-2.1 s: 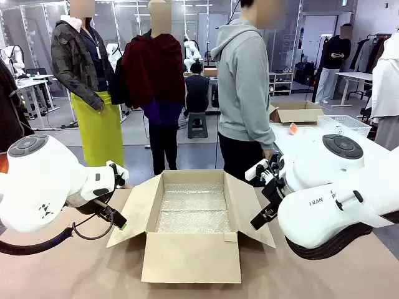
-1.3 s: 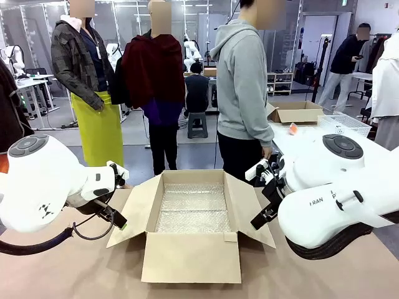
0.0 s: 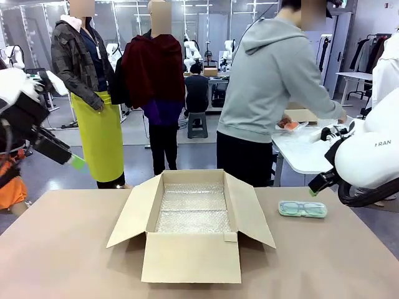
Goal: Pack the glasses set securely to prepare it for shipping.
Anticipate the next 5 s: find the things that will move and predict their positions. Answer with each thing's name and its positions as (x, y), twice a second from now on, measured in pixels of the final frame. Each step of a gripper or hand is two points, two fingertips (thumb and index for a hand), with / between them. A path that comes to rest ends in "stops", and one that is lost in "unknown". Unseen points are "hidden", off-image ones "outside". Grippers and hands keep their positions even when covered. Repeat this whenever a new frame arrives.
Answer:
pink translucent case: (293, 126) hidden (284, 108) (281, 101) (280, 98) (281, 98) (279, 101) (278, 104) (277, 109) (279, 113) (280, 118)
hand on the left: (291, 120)/(286, 126) outside outside outside (274, 101)/(272, 105) outside outside outside (276, 104)/(278, 109) (277, 106)/(280, 112) (278, 109)/(281, 115)
hand on the right: (343, 120)/(340, 125) (338, 119)/(335, 125) (302, 97)/(299, 103) (285, 94)/(282, 100) (284, 94)/(281, 100) (283, 97)/(280, 105) (280, 100)/(278, 107) (278, 103)/(276, 110) (277, 108)/(275, 116) (281, 112)/(276, 121) (284, 118)/(277, 125)
robot's left gripper: (80, 168)/(67, 152) (68, 156)/(55, 140) stops
robot's right gripper: (337, 184)/(312, 193) (339, 186)/(315, 195) (338, 185)/(314, 195) (332, 178)/(317, 191) (317, 179)/(315, 194) (305, 186)/(313, 200) (305, 191)/(312, 204) (302, 199)/(309, 213) (303, 208)/(309, 221) (302, 213)/(306, 222) (302, 208)/(306, 218)

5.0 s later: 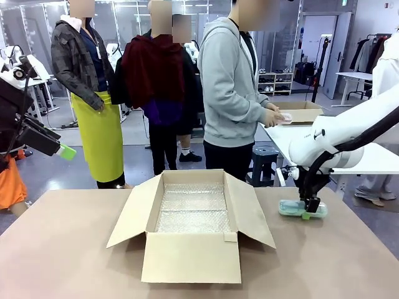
green glasses case: (303, 209) (304, 181) (302, 181) (294, 178) (248, 170) (206, 177) (200, 189) (195, 199) (196, 202) stops
pink translucent case: (280, 118) (282, 120) (287, 140) (301, 190) (308, 207) stops
hand on the left: (278, 109)/(281, 115) (281, 111)/(282, 117) (279, 113)/(281, 123) (278, 116)/(277, 125) outside outside outside (275, 103)/(277, 108) (277, 101)/(280, 106) (279, 102)/(281, 107) outside
hand on the right: (284, 118)/(277, 125) (289, 121)/(278, 128) (289, 138)/(282, 146) (303, 174)/(298, 185) (313, 194)/(304, 204) (314, 190)/(309, 199) (276, 176)/(271, 184) (246, 165)/(240, 171) outside outside outside
robot's right gripper: (302, 208)/(306, 218) (303, 183)/(306, 192) (302, 182)/(305, 192) (296, 180)/(300, 190) (243, 169)/(248, 179) (206, 178)/(209, 187) (196, 191)/(199, 200) (195, 199)/(197, 208) (196, 198)/(199, 211) (195, 194)/(198, 208) (196, 194)/(198, 208)

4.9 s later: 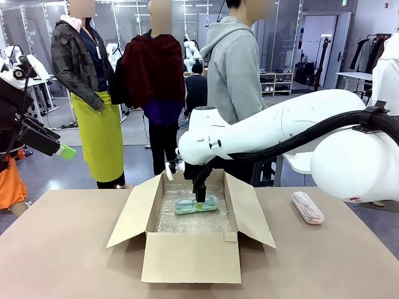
brown cardboard box: hidden (292, 110) (293, 106) (306, 121) (309, 126) (295, 127) stops
clear bubble wrap sheet: hidden hidden (308, 143) (317, 147) (312, 143) (304, 93) (288, 116) (278, 129) (289, 107) (291, 97) (272, 128)
hand on the left: outside outside outside outside outside (279, 104)/(281, 110) (288, 84)/(289, 92) outside outside (277, 64)/(276, 67) (273, 85)/(274, 90)
hand on the right: outside outside outside (311, 127)/(305, 132) outside (302, 58)/(300, 66) (279, 90)/(277, 96) (284, 102)/(282, 109) (307, 77)/(306, 83) (309, 64)/(309, 71) (290, 109)/(286, 117)
robot's right gripper: (196, 194)/(198, 208) (196, 194)/(198, 208) (196, 186)/(198, 200) (212, 161)/(211, 177) (246, 163)/(239, 179) (307, 172)/(291, 186) (324, 186)/(305, 196) (323, 197)/(301, 202) (319, 203)/(297, 206) (317, 207)/(295, 210) (315, 212)/(294, 214)

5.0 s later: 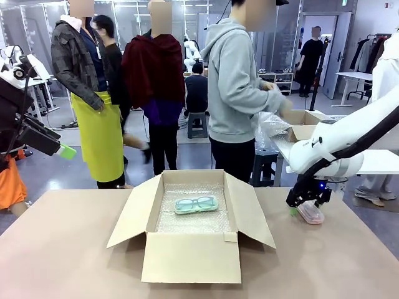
pink translucent case: (308, 207) (304, 208) (302, 207) (301, 205) (299, 203) (305, 197) (313, 191) (308, 186) (284, 183) (260, 179) (220, 192)
clear bubble wrap sheet: (272, 128) (274, 131) (275, 131) (284, 116) (294, 101) (297, 100) (298, 103) (299, 105) hidden hidden hidden
hand on the left: (273, 85)/(274, 90) (293, 112)/(296, 116) (291, 117)/(297, 118) (291, 106)/(295, 109) (291, 96)/(293, 100) (292, 95)/(294, 99) (294, 96)/(296, 101) (295, 97)/(297, 102) outside outside outside
hand on the right: (290, 109)/(286, 117) (284, 138)/(281, 146) (277, 146)/(272, 153) (284, 125)/(281, 132) (291, 104)/(289, 111) outside outside outside outside outside outside
robot's right gripper: (315, 212)/(294, 214) (308, 212)/(296, 213) (308, 211)/(293, 212) (304, 206)/(291, 209) (303, 205)/(290, 208) (303, 205)/(291, 208) (311, 199)/(298, 203) (320, 188)/(309, 195) (300, 182)/(293, 192) (263, 180)/(259, 191) (225, 191)/(221, 202)

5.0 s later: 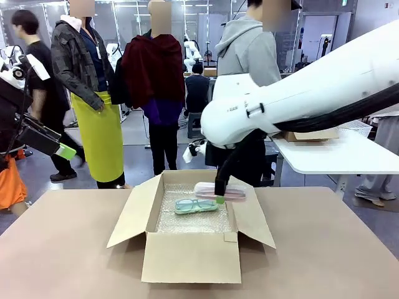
pink translucent case: (220, 192) (199, 203) (198, 216) (198, 222) stops
robot's right gripper: (225, 191)/(221, 202) (203, 202)/(199, 212) (201, 216)/(197, 225) (202, 216)/(196, 230) (201, 213)/(195, 227) (202, 214)/(196, 228) (202, 214)/(196, 228) (203, 203)/(197, 218) (223, 186)/(214, 200) (273, 178)/(260, 191) (309, 180)/(291, 190)

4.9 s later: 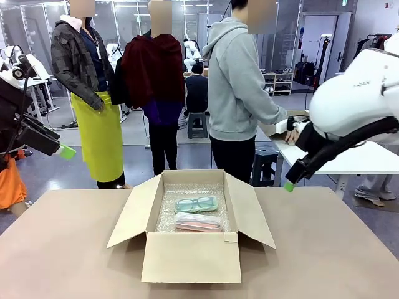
robot's left gripper: (70, 158)/(57, 141) (72, 157)/(58, 143) (82, 168)/(66, 171) (101, 184)/(90, 197) (101, 185)/(90, 197) (101, 195)/(91, 209) (110, 205)/(102, 222) (120, 209)/(113, 227) (127, 206)/(123, 224) (129, 208)/(127, 218) (128, 209)/(128, 213)

